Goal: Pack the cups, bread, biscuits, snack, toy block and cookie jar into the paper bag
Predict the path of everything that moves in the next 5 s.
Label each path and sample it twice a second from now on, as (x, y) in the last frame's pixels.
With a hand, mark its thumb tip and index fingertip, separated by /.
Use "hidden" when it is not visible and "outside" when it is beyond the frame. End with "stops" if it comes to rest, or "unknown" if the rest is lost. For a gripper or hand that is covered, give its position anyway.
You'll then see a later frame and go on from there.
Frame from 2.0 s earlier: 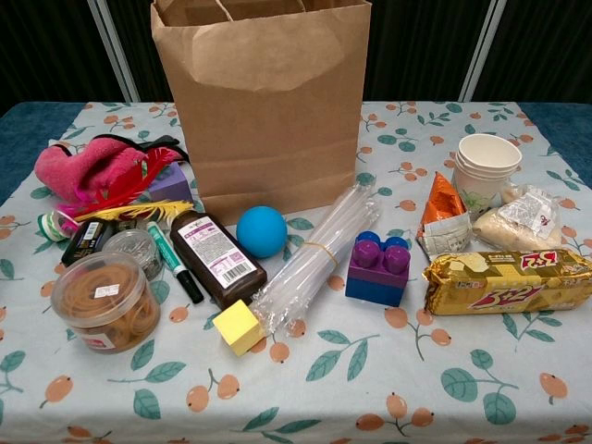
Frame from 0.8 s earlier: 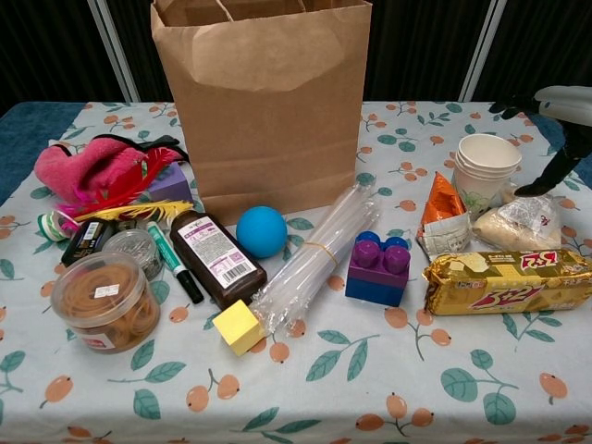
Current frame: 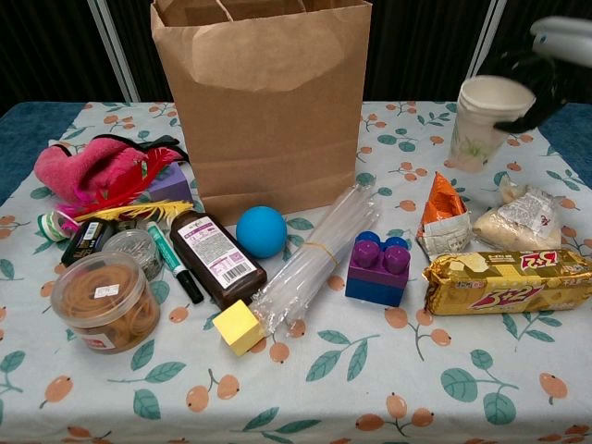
stack of white paper cups: (487, 121) hidden (279, 2) hidden hidden hidden hidden hidden hidden hidden hidden
bread in clear wrapper: (521, 221) (521, 221) (521, 221) (521, 221) (521, 221) (521, 221) (523, 216) (511, 127) (487, 3) hidden hidden
right robot hand: (495, 126)/(479, 74) outside outside outside (573, 200)/(543, 99) (566, 243)/(506, 171) (546, 233)/(503, 184) (543, 216)/(518, 181) outside outside outside

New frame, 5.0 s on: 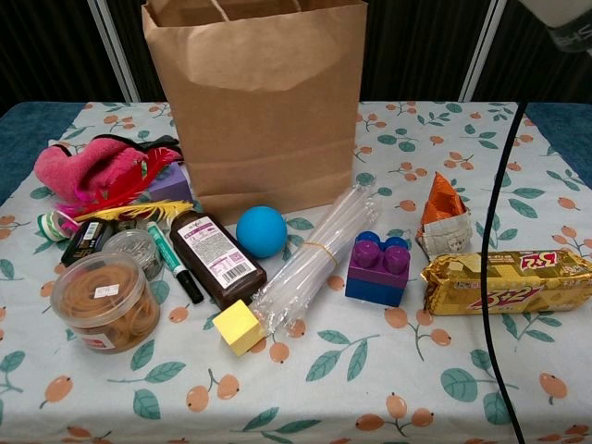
gold biscuit pack: (508, 282) (508, 282) (508, 282) (510, 277) (517, 256) hidden hidden (240, 3) hidden hidden hidden
brown paper bag: (260, 104) (257, 102) (257, 102) (257, 102) (257, 102) (257, 102) (257, 102) (256, 103) (249, 98) (252, 100) (253, 101)
right robot hand: outside outside (570, 301)/(516, 218) (518, 307)/(479, 242) (515, 278)/(495, 228) outside outside outside outside (460, 96)/(409, 30) (494, 213)/(436, 151)

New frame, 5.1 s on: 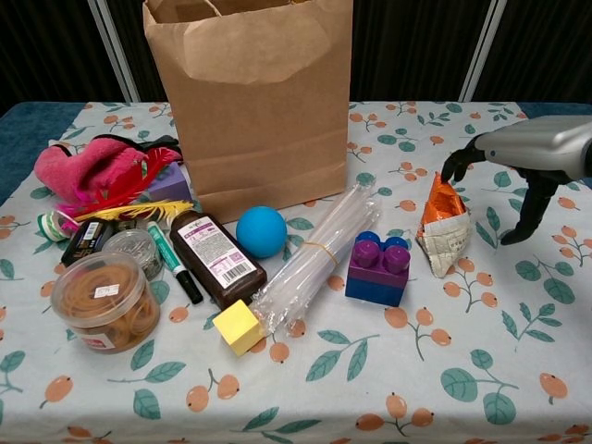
orange and white snack bag: (444, 227) (441, 227) (456, 227) (440, 69) hidden hidden hidden hidden hidden hidden hidden
purple and blue toy block: (378, 269) (378, 269) (378, 269) (378, 269) (378, 269) (378, 269) (378, 269) (378, 269) (378, 269) (378, 269) (383, 247)
right robot hand: (502, 242)/(443, 181) (464, 231)/(405, 169) (470, 245)/(439, 207) (459, 86)/(433, 45) outside outside outside (425, 155)/(396, 50) (403, 279)/(380, 192) (383, 295)/(374, 209) (374, 275)/(367, 195)

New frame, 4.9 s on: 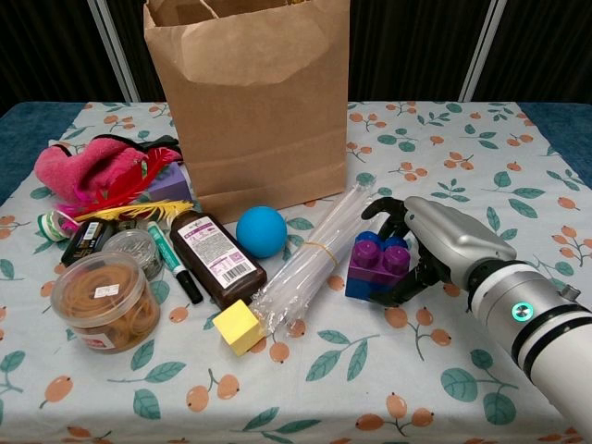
purple and blue toy block: (378, 269) (402, 160) hidden hidden hidden hidden hidden hidden hidden hidden hidden
clear plastic cookie jar: (105, 302) (105, 302) (105, 302) (105, 302) (105, 302) (105, 302) (105, 302) (105, 302) (105, 302) (105, 302) (92, 308)
right robot hand: (370, 297)/(363, 217) (388, 188)/(386, 104) outside outside outside outside outside outside outside outside outside
left robot hand: outside outside outside outside outside outside outside (0, 338)/(89, 257) (16, 329)/(124, 252) (43, 339)/(147, 270) (54, 339)/(142, 282)

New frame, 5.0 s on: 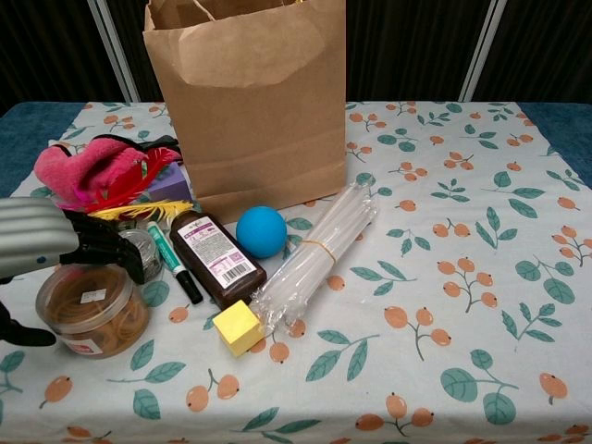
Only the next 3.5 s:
clear plastic cookie jar: (92, 308) (78, 268) (2, 69) hidden hidden hidden hidden hidden
left robot hand: (54, 339)/(142, 282) (44, 302)/(126, 240) outside outside outside outside outside outside

